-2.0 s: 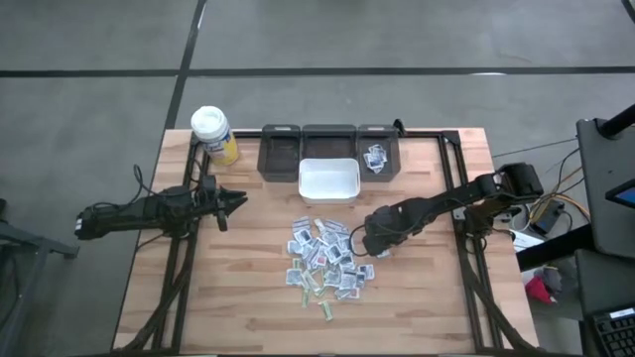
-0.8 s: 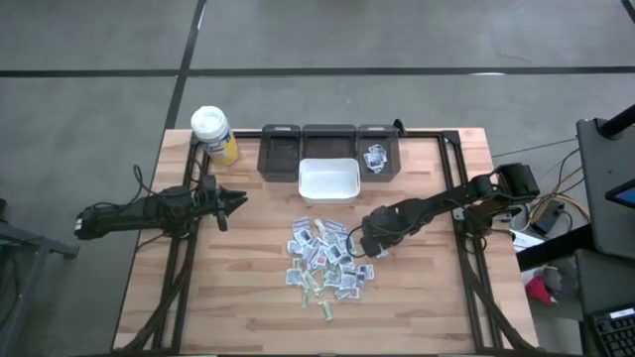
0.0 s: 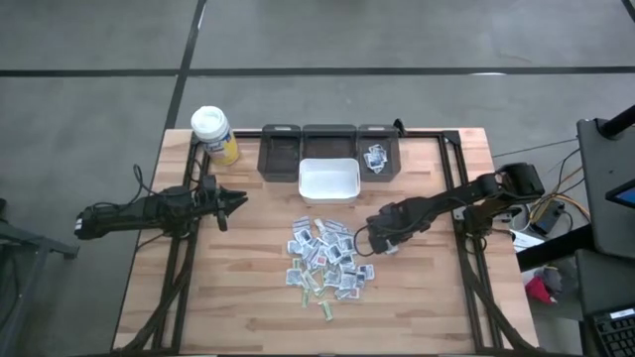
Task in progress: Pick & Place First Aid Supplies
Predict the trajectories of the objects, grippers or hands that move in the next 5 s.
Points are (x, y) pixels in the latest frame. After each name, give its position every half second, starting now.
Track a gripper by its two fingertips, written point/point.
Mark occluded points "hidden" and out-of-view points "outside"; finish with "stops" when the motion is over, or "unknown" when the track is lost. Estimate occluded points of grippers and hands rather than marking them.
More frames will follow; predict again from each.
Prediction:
small white and blue packet: (390, 249) (390, 249) (390, 249) (391, 248) hidden hidden hidden hidden hidden (376, 160) (376, 160)
robot's right gripper: (393, 239)/(393, 239) (392, 239)/(392, 238) (388, 240)/(394, 238) (388, 243)/(392, 241) (390, 241)/(390, 241) (386, 222)/(386, 222) (386, 166)/(386, 166) (382, 145)/(382, 145) (378, 155)/(378, 155) (376, 153)/(379, 152) (378, 154)/(383, 151)

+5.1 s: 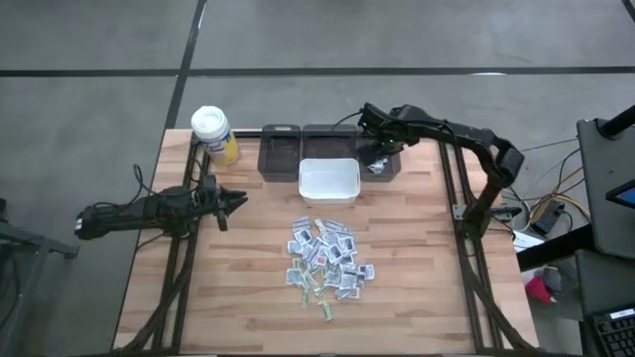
robot's right gripper: (379, 155)/(384, 153) (376, 190)/(377, 189) (381, 232)/(382, 231) (380, 261)/(381, 260) (378, 268)/(381, 267) (371, 275)/(379, 272) (369, 273)/(377, 270) (370, 275)/(376, 272) (372, 274)/(373, 274) (387, 256)/(387, 256) (389, 213)/(389, 213)

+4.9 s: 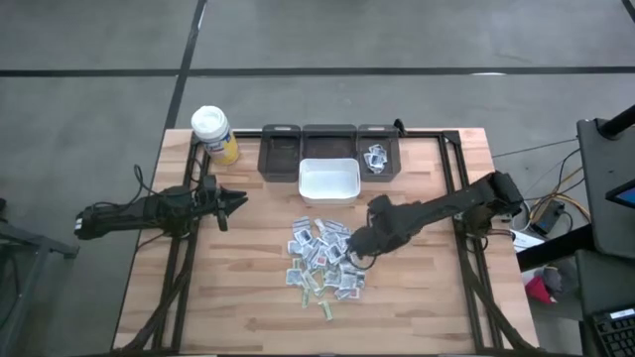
robot's right gripper: (389, 222)/(389, 222) (391, 175)/(391, 175) (379, 145)/(379, 145) (385, 153)/(385, 153) (385, 159)/(385, 159) (383, 159)/(386, 157) (382, 163)/(384, 162) (382, 204)/(382, 204) (377, 245)/(377, 245) (371, 273)/(371, 273) (365, 277)/(368, 277)

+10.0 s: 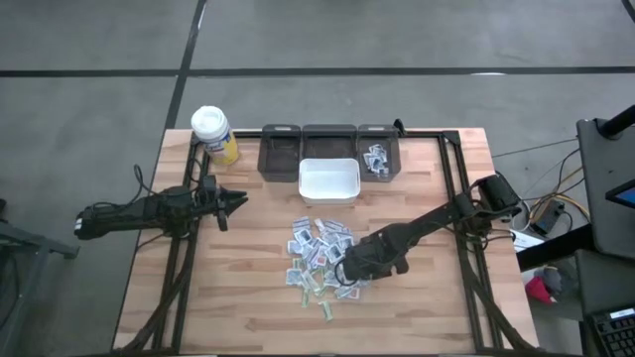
small white and blue packet: (364, 280) (365, 280) (368, 279) (371, 272) (377, 258) (384, 250) stops
robot's right gripper: (366, 280)/(373, 279) (370, 280)/(372, 279) (371, 278)/(372, 278) (376, 271)/(376, 271) (381, 248)/(381, 248) (384, 237)/(384, 237) (388, 239)/(394, 233) (386, 247)/(390, 239) (383, 250)/(387, 242) (384, 248)/(386, 244) (388, 243)/(388, 243)

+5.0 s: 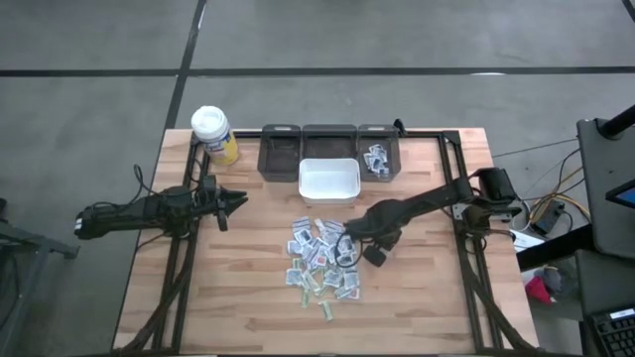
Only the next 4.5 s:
small white and blue packet: (383, 249) hidden hidden hidden (375, 164) stops
robot's right gripper: (388, 243)/(388, 243) (381, 199)/(381, 199) (379, 154)/(379, 154) (381, 148)/(381, 148) (380, 158)/(380, 158) (378, 156)/(382, 156) (377, 161)/(388, 159) (368, 201)/(376, 197) (357, 233)/(366, 229) (351, 241)/(361, 237)

